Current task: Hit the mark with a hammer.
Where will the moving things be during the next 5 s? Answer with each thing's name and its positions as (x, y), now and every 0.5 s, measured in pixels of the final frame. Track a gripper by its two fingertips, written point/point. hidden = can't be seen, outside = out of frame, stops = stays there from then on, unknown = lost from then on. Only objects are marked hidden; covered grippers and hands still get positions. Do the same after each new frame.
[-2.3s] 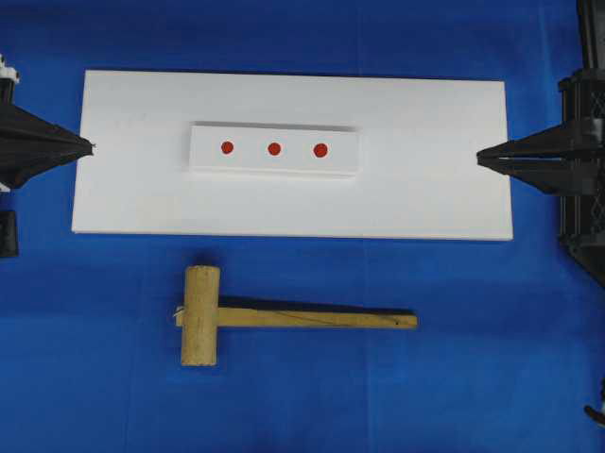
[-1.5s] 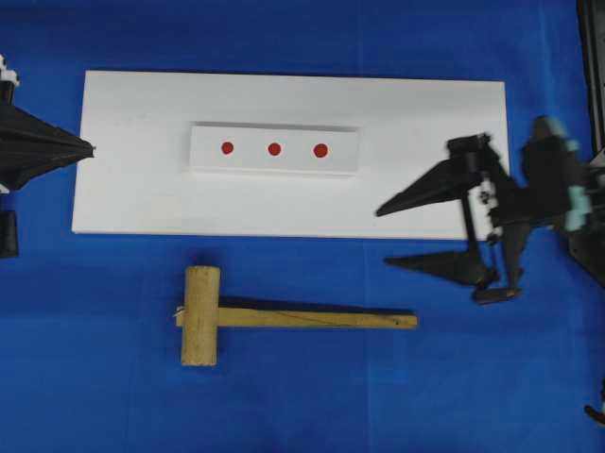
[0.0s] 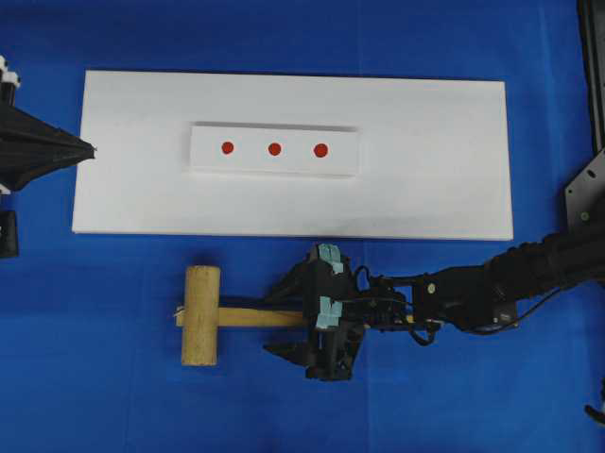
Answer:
wooden mallet: (296, 317) (300, 314) (316, 294) (332, 273) (335, 178) (320, 153) (316, 141) (314, 137) stops
left gripper: (95, 148)/(95, 157) (95, 148)/(95, 157) (94, 151)/(94, 159) (93, 153)/(92, 161) (94, 153)/(92, 164) (94, 153)/(92, 164) (93, 154)/(92, 164) (99, 134)/(94, 177) (108, 106)/(104, 159) (166, 96)/(169, 145) (213, 101)/(217, 149)
right gripper: (264, 301)/(263, 347) (267, 302)/(266, 326) (278, 282)/(277, 305) (289, 261)/(289, 284) (289, 167)/(288, 191) (275, 143)/(278, 167) (268, 132)/(277, 158) (267, 127)/(277, 154) stops

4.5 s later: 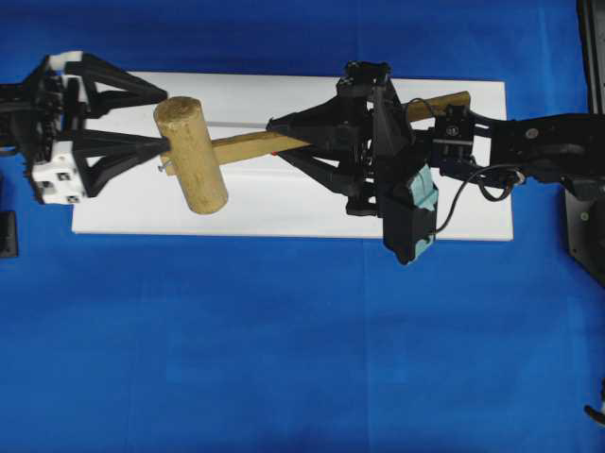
wooden mallet: (314, 137) (313, 135) (313, 134) (313, 135) (314, 141) (315, 147) (314, 151) (314, 156) (330, 149) (346, 143) (356, 137)
left gripper: (167, 95)/(170, 144) (214, 101)/(218, 149) (219, 107)/(222, 143) (220, 112)/(223, 143) (218, 117)/(220, 154) (216, 122)/(218, 163) (216, 126)/(218, 168) (216, 130)/(217, 173) (183, 127)/(182, 177) (148, 123)/(147, 181) (111, 119)/(108, 183)
right gripper: (267, 127)/(277, 154) (267, 125)/(278, 151) (267, 122)/(277, 148) (271, 111)/(279, 153) (282, 110)/(286, 166) (286, 122)/(287, 171) (283, 134)/(282, 169) (279, 146)/(277, 166) (300, 140)/(297, 159) (321, 134)/(318, 151) (333, 128)/(329, 144)

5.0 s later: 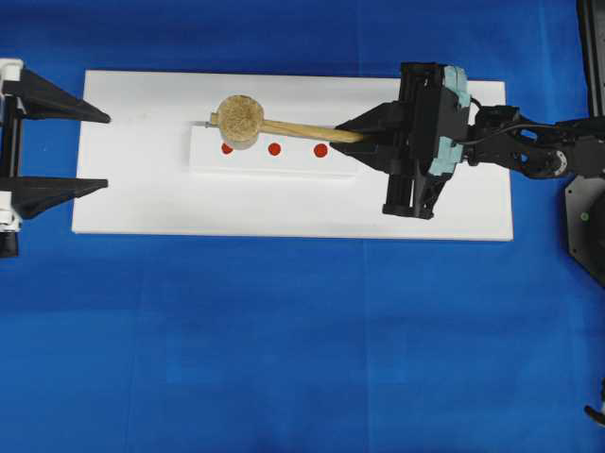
wooden mallet: (356, 137) (340, 131) (327, 147) (344, 129) (371, 120) (375, 147) (384, 139) (424, 130) (427, 164) (418, 158) (409, 151)
right gripper: (334, 128)/(329, 144) (320, 122)/(315, 139) (305, 138)/(301, 153) (324, 121)/(319, 138) (354, 114)/(348, 131) (362, 139)/(355, 156) (369, 131)/(361, 148) (410, 123)/(399, 142) (415, 155)/(406, 171) (404, 150)/(395, 166) (393, 143)/(383, 161)

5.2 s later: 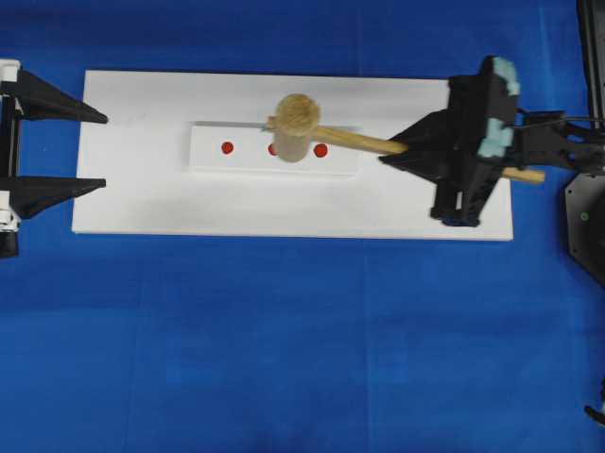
wooden mallet: (406, 148) (364, 155) (322, 161) (315, 162) (315, 162) (316, 165) (315, 166) (315, 167) (314, 168) (316, 173) (317, 177)
left gripper: (108, 119)/(106, 183) (118, 116)/(118, 179) (129, 113)/(129, 175) (187, 116)/(190, 177) (228, 119)/(231, 176) (229, 129)/(231, 169) (228, 138)/(230, 167) (228, 147)/(229, 166) (227, 157)/(228, 164) (230, 160)/(230, 168) (233, 164)/(233, 172)
right gripper: (389, 141)/(378, 159) (347, 148)/(339, 165) (305, 154)/(299, 172) (298, 156)/(292, 173) (298, 156)/(292, 173) (299, 159)/(292, 177) (293, 156)/(290, 186) (287, 153)/(287, 195) (282, 150)/(285, 204) (282, 158)/(286, 197) (283, 166)/(288, 191)

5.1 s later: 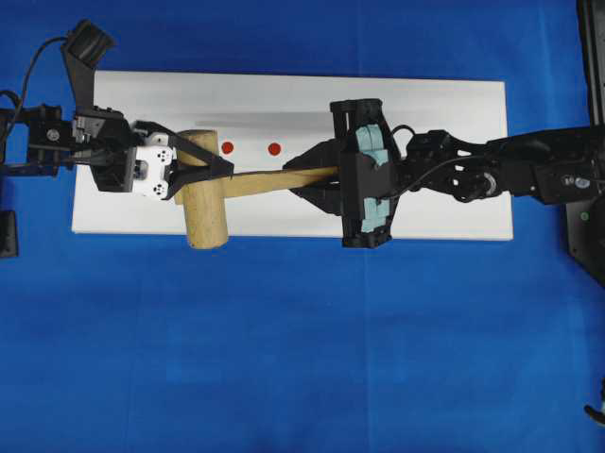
wooden mallet: (318, 178) (326, 178) (354, 179) (368, 194) (357, 281) (334, 334) (309, 328) (302, 321) stops
left gripper: (233, 165)/(233, 173) (229, 163)/(229, 171) (193, 144)/(195, 156) (155, 129)/(163, 155) (153, 121)/(159, 166) (150, 118)/(155, 168) stops
right gripper: (283, 167)/(288, 190) (291, 167)/(297, 189) (318, 169)/(322, 190) (333, 184)/(334, 205) (330, 270)/(328, 294) (308, 322)/(306, 346) (285, 317)/(284, 339) (278, 311)/(277, 332) (280, 311)/(278, 332) (281, 297)/(279, 347) (311, 256)/(315, 317)

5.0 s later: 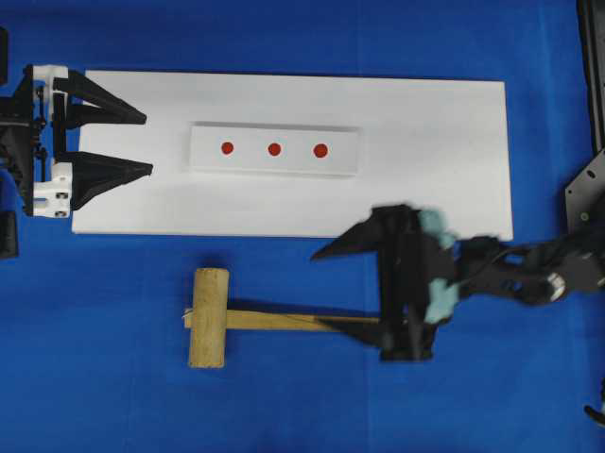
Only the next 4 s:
left gripper: (147, 119)/(152, 169) (145, 119)/(150, 172) (126, 117)/(129, 175) (91, 120)/(92, 181) (83, 132)/(83, 192) (83, 137)/(82, 196) stops
right gripper: (310, 258)/(314, 319) (382, 159)/(379, 222) (443, 126)/(437, 186) (462, 134)/(456, 190) (465, 142)/(460, 194) stops

